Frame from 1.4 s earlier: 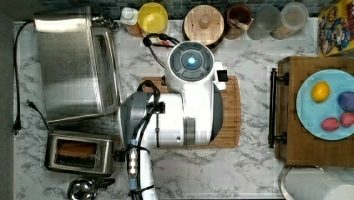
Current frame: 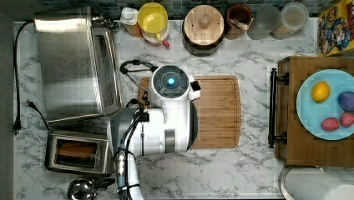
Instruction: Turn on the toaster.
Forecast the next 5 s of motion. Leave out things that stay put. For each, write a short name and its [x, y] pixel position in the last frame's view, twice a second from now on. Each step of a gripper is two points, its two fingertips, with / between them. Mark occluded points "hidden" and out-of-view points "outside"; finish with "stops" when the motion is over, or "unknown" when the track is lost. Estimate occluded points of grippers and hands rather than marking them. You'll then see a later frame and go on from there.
gripper: [165, 109]/[160, 107] [151, 135]/[146, 134] [137, 146]/[132, 145] [127, 149]/[122, 148] [117, 155]/[112, 155] [115, 157]/[110, 157] [124, 158]/[118, 158] [126, 155]/[121, 155] [127, 153]/[122, 153] [129, 150]/[125, 149] [129, 151]/[124, 150]

